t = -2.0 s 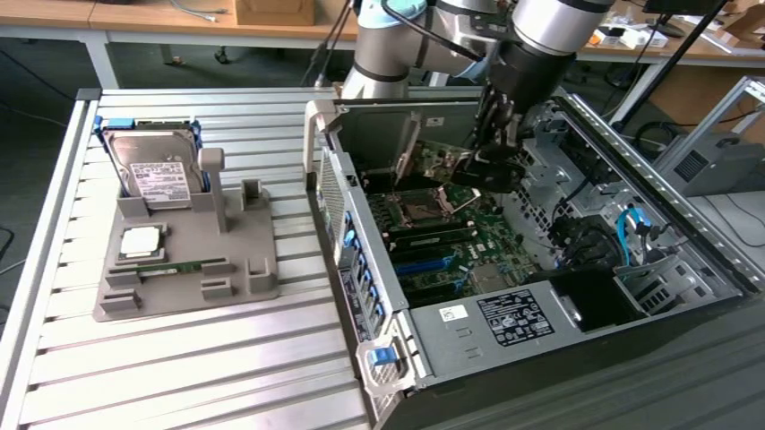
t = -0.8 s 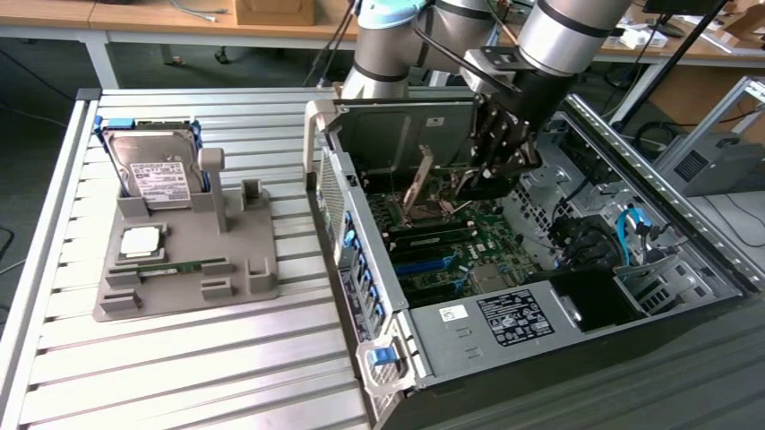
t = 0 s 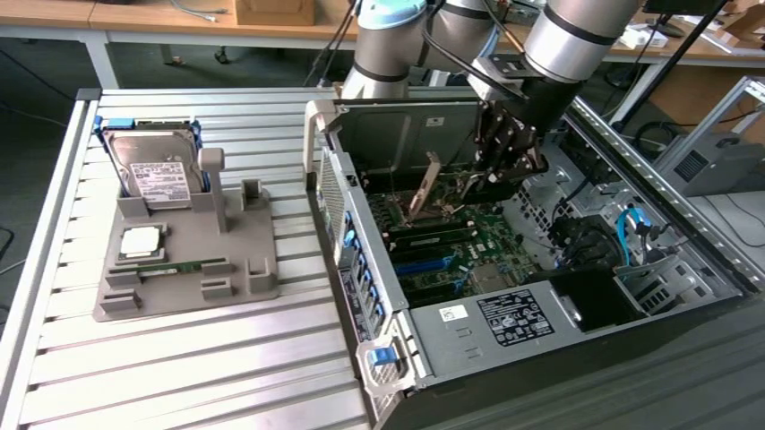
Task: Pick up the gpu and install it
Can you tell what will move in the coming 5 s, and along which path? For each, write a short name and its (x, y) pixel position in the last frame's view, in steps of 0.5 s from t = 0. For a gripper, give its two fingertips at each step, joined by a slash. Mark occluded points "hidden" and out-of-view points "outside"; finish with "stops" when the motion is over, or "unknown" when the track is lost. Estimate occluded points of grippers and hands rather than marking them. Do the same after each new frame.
graphics card with metal bracket: (470, 188) (463, 190) (457, 193) (453, 202) (452, 216) (450, 230) (444, 236) (440, 240) stops
gripper: (478, 178)/(483, 187) (478, 178)/(483, 188) (468, 181)/(474, 190) (461, 192)/(466, 202) (465, 211)/(471, 221) (461, 221)/(467, 232) (453, 225)/(458, 236) (446, 231)/(452, 241) stops

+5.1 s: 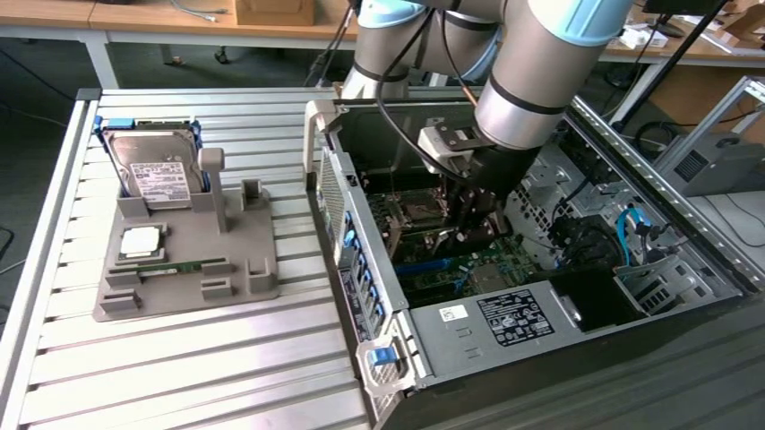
graphics card with metal bracket: (438, 242) (434, 244) (429, 246) (424, 248) stops
gripper: (448, 234)/(454, 244) (443, 234)/(449, 244) (435, 237)/(441, 247) (429, 239)/(434, 249) (422, 240)/(427, 251) stops

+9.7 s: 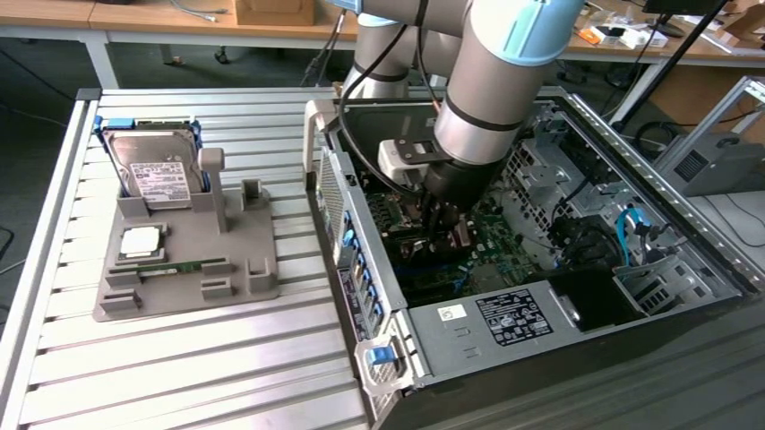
gripper: (421, 246)/(425, 256) (421, 246)/(426, 257) (422, 247)/(426, 258) (422, 247)/(426, 258) (422, 248)/(426, 258) (422, 246)/(427, 260) (421, 243)/(429, 262) (425, 234)/(433, 253) (426, 228)/(431, 239) (426, 229)/(426, 230) (422, 231)/(422, 231)

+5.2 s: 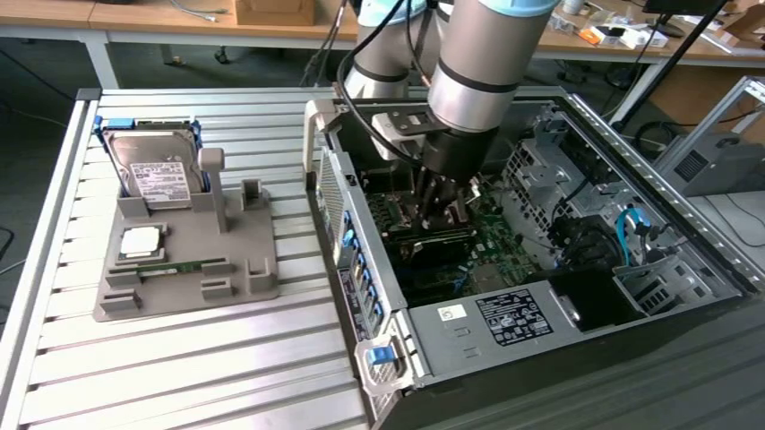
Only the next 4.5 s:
gripper: (421, 232)/(421, 232) (408, 237)/(408, 237) (406, 241)/(406, 242) (405, 244)/(405, 244) (407, 239)/(407, 240) (414, 233)/(414, 233) (430, 233)/(431, 233) (446, 232)/(447, 232) (460, 231)/(461, 232) (467, 230)/(467, 231)

